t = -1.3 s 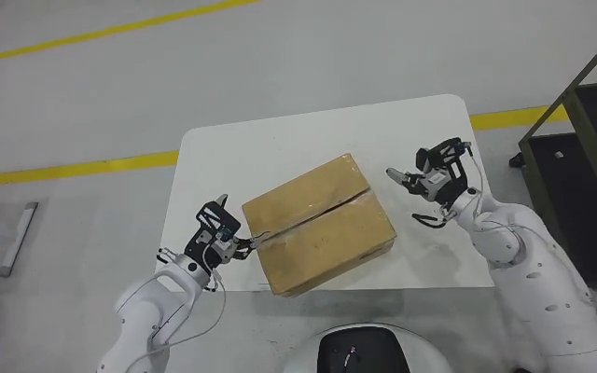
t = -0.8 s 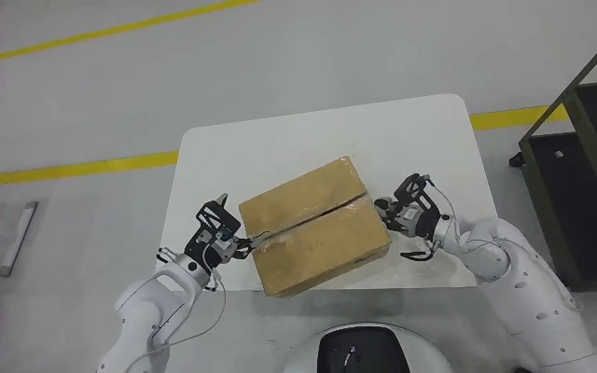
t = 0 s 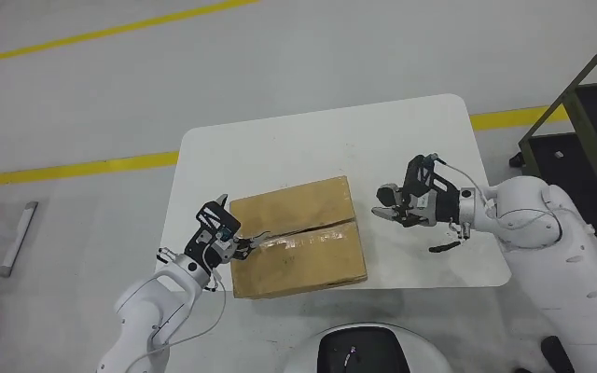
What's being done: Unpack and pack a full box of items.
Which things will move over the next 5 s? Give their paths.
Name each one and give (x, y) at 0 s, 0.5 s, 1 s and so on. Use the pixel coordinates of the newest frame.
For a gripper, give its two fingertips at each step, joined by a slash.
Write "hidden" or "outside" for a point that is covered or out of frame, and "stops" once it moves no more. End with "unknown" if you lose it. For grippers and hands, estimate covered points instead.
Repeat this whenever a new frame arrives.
robot's left gripper: (221, 194)/(270, 236) (209, 191)/(262, 228) (209, 191)/(262, 228) (209, 191)/(262, 228) (209, 191)/(262, 228) (209, 191)/(262, 228) (209, 191)/(262, 228) (211, 191)/(264, 229) (220, 192)/(268, 229) (283, 228)/(284, 229) (288, 231)/(289, 231)
robot's right gripper: (372, 215)/(378, 195) (348, 223)/(350, 179) (341, 236)/(336, 186) (329, 212)/(328, 212) (326, 221)/(326, 220) (324, 221)/(324, 221) (332, 238)/(332, 237) (353, 232)/(353, 232) (358, 223)/(358, 223) stops

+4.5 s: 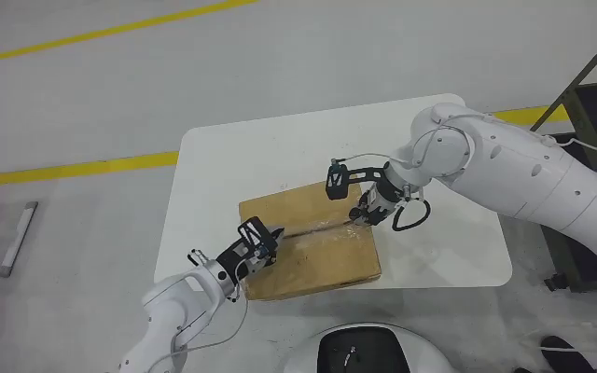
robot's left gripper: (283, 228)/(284, 229) (288, 231)/(289, 231) (288, 230)/(289, 231) (289, 229)/(290, 230) (245, 200)/(286, 244) (176, 196)/(235, 225) stops
robot's right gripper: (357, 225)/(357, 224) (358, 224)/(358, 223) (358, 230)/(360, 216) (357, 206)/(360, 180) (339, 186)/(339, 185) (317, 208)/(318, 208) (289, 239)/(289, 238) (305, 234)/(305, 234) (334, 230)/(334, 229) (374, 214)/(375, 213) (428, 169)/(428, 168)

